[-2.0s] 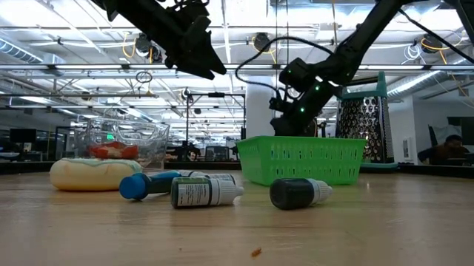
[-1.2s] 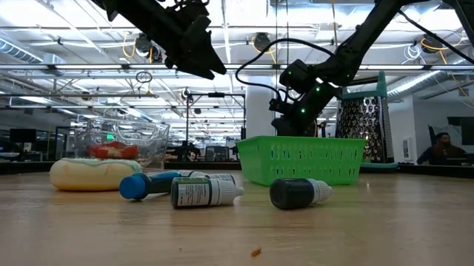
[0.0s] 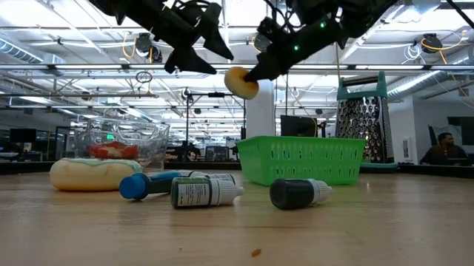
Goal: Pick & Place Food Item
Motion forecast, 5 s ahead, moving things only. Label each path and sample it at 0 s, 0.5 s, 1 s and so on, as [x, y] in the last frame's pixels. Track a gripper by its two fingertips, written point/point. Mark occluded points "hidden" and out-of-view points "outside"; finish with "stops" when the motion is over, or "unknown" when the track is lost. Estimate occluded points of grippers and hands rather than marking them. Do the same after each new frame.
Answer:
blue-frosted toy donut: [241, 83] [235, 72] [230, 69] [224, 73] [228, 53] [238, 18] [238, 16] [241, 10] [243, 7] [247, 1] [243, 51]
robot's left gripper: [218, 71]/[233, 58] [220, 70]/[235, 56] [225, 66]/[231, 61] [222, 67]/[222, 68] [230, 44]/[230, 45] [237, 8]/[236, 10] [239, 7]/[238, 10] [239, 10]/[238, 15] outside [227, 9]/[230, 29] [199, 4]/[216, 10]
robot's right gripper: [252, 77]/[252, 77] [245, 64]/[245, 64] [240, 61]/[241, 61] [257, 61]/[261, 64] [259, 55]/[261, 69] [261, 20]/[254, 46] [253, 15]/[247, 35] [255, 7]/[254, 10] [258, 2]/[257, 3] [258, 3]/[257, 4] [255, 50]/[255, 51]

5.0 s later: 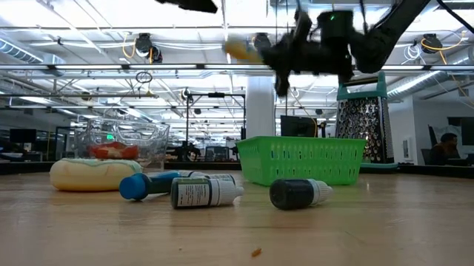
blue-frosted toy donut: [243, 51] [273, 128] hidden hidden hidden hidden hidden hidden hidden hidden hidden
white-frosted toy donut: [96, 174] [96, 174] [96, 174] [96, 174] [96, 174] [96, 174] [96, 174] [96, 174] [96, 174] [95, 175] [101, 159]
robot's left gripper: [199, 4]/[216, 10] [202, 40]/[211, 35] [202, 44]/[211, 40] [202, 45]/[211, 41] [201, 46]/[210, 42] [201, 46]/[210, 42] [197, 57]/[206, 48] [145, 102]/[136, 81] [110, 160]/[100, 166] [108, 179]/[95, 188] [113, 166]/[110, 168]
robot's right gripper: [255, 50]/[255, 51] [283, 116]/[283, 117] [279, 135]/[280, 135] [276, 133]/[279, 135] [275, 133]/[282, 136] [275, 130]/[282, 132] [261, 71]/[266, 75] [266, 35]/[267, 40] [270, 27]/[269, 34] stops

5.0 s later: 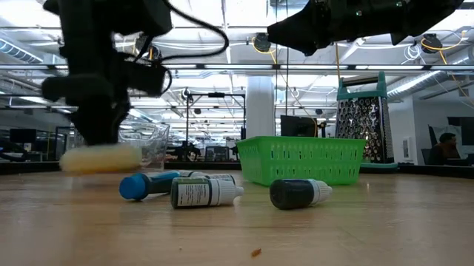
white-frosted toy donut: [101, 159] [196, 66] [233, 46] [237, 56] [242, 58] [243, 59] [245, 71] [247, 81] [272, 108] [273, 119] [274, 128]
robot's left gripper: [113, 166]/[110, 168] [201, 75]/[201, 74] [235, 44]/[236, 46] [245, 47]/[246, 48] [244, 55]/[246, 56] [244, 54]/[246, 56] [233, 44]/[243, 46] [228, 19]/[226, 5] [205, 58]/[206, 44] stops
robot's right gripper: [271, 30]/[270, 37] [273, 36]/[271, 41] [257, 33]/[259, 46] [254, 40]/[260, 55] [247, 43]/[253, 58] [250, 50]/[252, 54] [252, 60]/[253, 61] [254, 68]/[255, 69] [275, 95]/[276, 96] [280, 107]/[280, 107] [287, 120]/[287, 119]

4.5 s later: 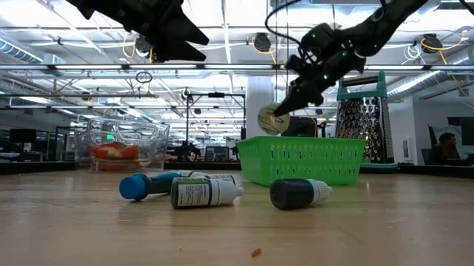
white-frosted toy donut: [273, 119] [274, 128] [275, 136] hidden hidden hidden hidden hidden hidden hidden hidden
blue-capped tube: [150, 185] [150, 185] [150, 185] [150, 185] [150, 185] [150, 185] [148, 184] [146, 184] [144, 184] [135, 183] [148, 165]
robot's left gripper: [206, 57]/[208, 42] [206, 57]/[208, 42] [206, 57]/[208, 41] [206, 57]/[209, 42] [206, 57]/[208, 42] [198, 73]/[199, 53] [156, 114]/[143, 83] [145, 170]/[149, 164] [138, 192]/[150, 195] [127, 195]/[136, 199] [131, 195]/[135, 197]
robot's right gripper: [280, 107]/[280, 107] [287, 120]/[287, 119] [282, 124]/[282, 124] [283, 133]/[283, 132] [279, 123]/[282, 121] [286, 60]/[286, 66] [295, 10]/[291, 18] [302, 2]/[299, 8] stops

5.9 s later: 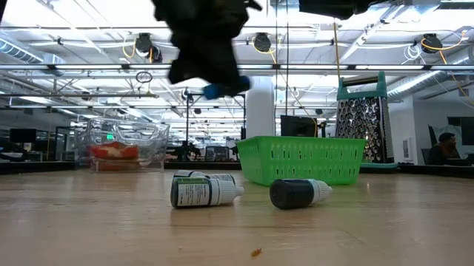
blue-capped tube: [227, 87] [249, 103] [272, 119] [280, 126] hidden hidden hidden hidden hidden hidden hidden
robot's left gripper: [235, 95]/[240, 89] [280, 89]/[285, 85] [287, 126]/[291, 123] [282, 129]/[291, 124] [263, 100]/[266, 93] [218, 123]/[214, 121] [193, 158]/[185, 163] [200, 179]/[191, 185] [199, 180]/[190, 186] [200, 182]/[190, 188] [212, 183]/[205, 190]

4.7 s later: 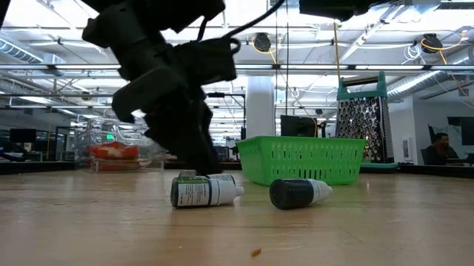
small white-capped dropper bottle: [198, 178] [199, 178] [216, 153] [233, 128] [248, 116] [263, 114] [275, 116] [278, 120] hidden hidden hidden
robot's left gripper: [219, 174]/[214, 179] [213, 184]/[206, 190] [213, 185]/[211, 188] [224, 153]/[222, 154] [270, 100]/[272, 98] [272, 100]/[275, 98] [278, 126]/[281, 124] [282, 122]/[287, 119] [279, 107]/[286, 99] [207, 82]/[197, 63] [202, 149]/[193, 150]

